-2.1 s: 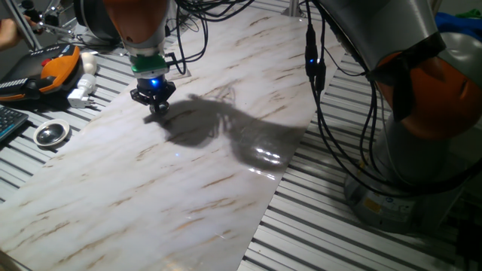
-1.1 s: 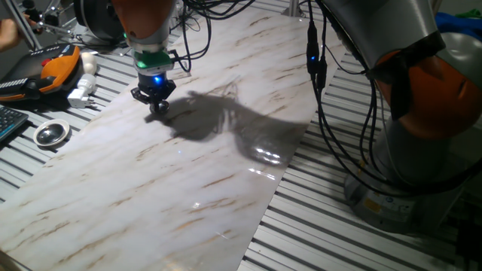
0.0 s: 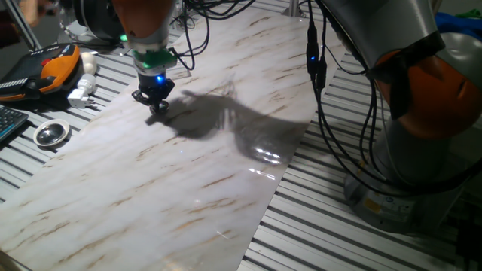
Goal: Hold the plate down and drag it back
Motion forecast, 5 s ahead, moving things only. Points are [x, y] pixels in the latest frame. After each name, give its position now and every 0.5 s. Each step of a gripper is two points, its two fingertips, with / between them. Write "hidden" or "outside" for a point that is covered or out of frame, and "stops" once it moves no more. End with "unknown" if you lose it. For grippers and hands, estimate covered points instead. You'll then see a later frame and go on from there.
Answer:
small round metal plate: [159, 108] [159, 108] [159, 108] [159, 108] [158, 109] [156, 111] [155, 113] [154, 114] [153, 116] [151, 118] [149, 120]
gripper: [155, 109]/[155, 109] [155, 109]/[155, 109] [155, 110]/[155, 110] [155, 109]/[155, 109] [154, 111]/[154, 111] [153, 115]/[153, 115] [152, 116]/[152, 116] [150, 119]/[150, 119] [148, 119]/[148, 119] [147, 121]/[147, 121] [145, 124]/[145, 124]

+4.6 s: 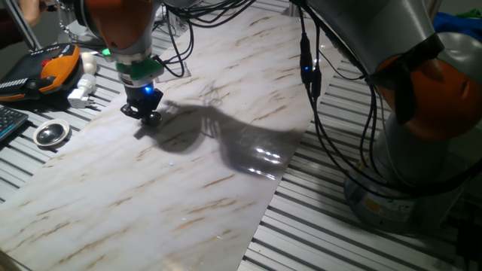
small round metal plate: [151, 118] [149, 121] [147, 123] [146, 124] [145, 125] [143, 128] [140, 131] [137, 135] [134, 139] [131, 142] [129, 145]
gripper: [146, 121]/[146, 121] [144, 124]/[144, 124] [141, 127]/[141, 127] [138, 129]/[138, 129] [140, 126]/[140, 126] [138, 131]/[138, 131] [135, 133]/[135, 133] [133, 137]/[133, 137] [129, 141]/[129, 141] [126, 145]/[126, 145] [123, 149]/[123, 149]

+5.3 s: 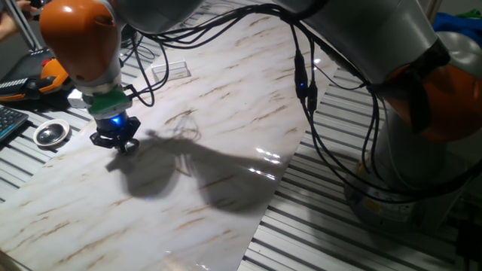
gripper: [122, 150]/[122, 150] [120, 147]/[120, 147] [119, 133]/[119, 133] [120, 122]/[120, 122] [120, 119]/[120, 119] [124, 113]/[124, 113] [129, 100]/[129, 100] [132, 94]/[132, 94] [133, 95]/[133, 95] [136, 90]/[136, 90] [146, 79]/[146, 79]

